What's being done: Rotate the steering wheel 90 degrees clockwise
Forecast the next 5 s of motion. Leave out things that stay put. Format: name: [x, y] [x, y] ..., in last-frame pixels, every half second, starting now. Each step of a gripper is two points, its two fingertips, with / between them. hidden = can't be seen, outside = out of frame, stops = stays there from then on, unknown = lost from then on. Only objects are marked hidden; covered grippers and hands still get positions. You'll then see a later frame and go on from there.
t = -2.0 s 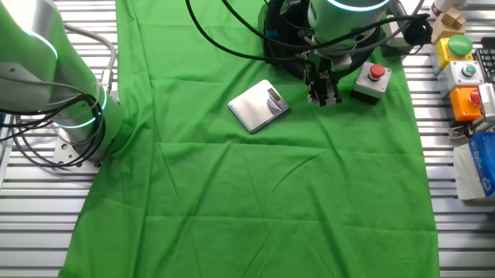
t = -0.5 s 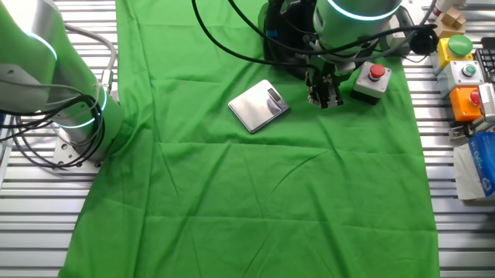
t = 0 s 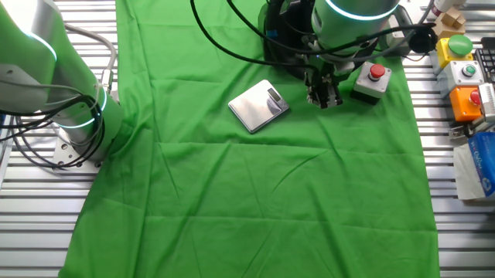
gripper: [313, 100]/[313, 100] [314, 100]/[314, 100] [313, 104]/[313, 104] [310, 120]/[310, 120] [319, 119]/[319, 119] [319, 107]/[319, 107] [320, 103]/[320, 103] [319, 98]/[319, 98] stops

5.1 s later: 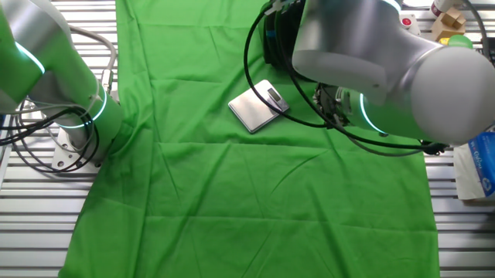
gripper: [318, 99]/[318, 99] [320, 94]/[320, 94] [320, 79]/[320, 79] [308, 71]/[308, 71] [307, 69]/[307, 69] [306, 69]/[306, 69] [307, 70]/[307, 70] [307, 70]/[307, 70] [306, 70]/[306, 70] [308, 64]/[308, 64] [311, 57]/[311, 57]

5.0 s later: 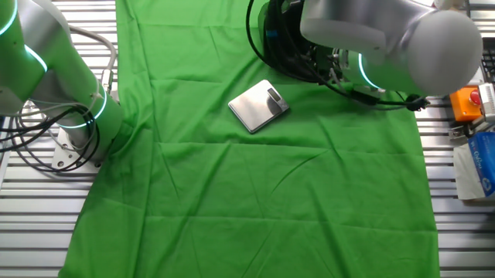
gripper: [311, 57]/[311, 57] [317, 57]/[317, 57] [323, 58]/[323, 58] [329, 59]/[329, 59] [336, 62]/[336, 62] [342, 62]/[342, 62] [346, 60]/[346, 60] [346, 60]/[346, 60] [346, 61]/[346, 61] [339, 62]/[339, 62] [335, 62]/[335, 62]

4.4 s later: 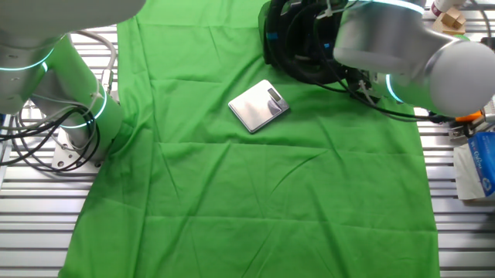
gripper: [342, 62]/[342, 62] [338, 62]/[338, 62] [332, 63]/[332, 63] [325, 63]/[325, 63] [321, 60]/[321, 60] [317, 60]/[317, 60] [313, 60]/[313, 60] [317, 62]/[317, 62] [324, 64]/[324, 64] stops

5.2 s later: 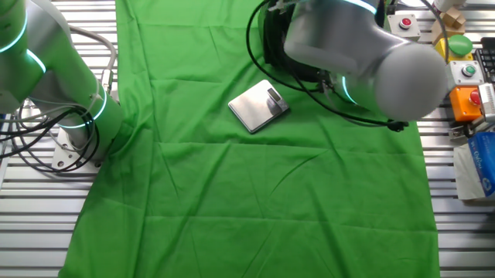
gripper: [318, 64]/[318, 64] [312, 62]/[312, 62] [306, 59]/[306, 59] [303, 57]/[303, 57] [299, 56]/[299, 56] [297, 52]/[297, 52] [295, 48]/[295, 48] [294, 42]/[294, 42] [293, 35]/[293, 35] stops

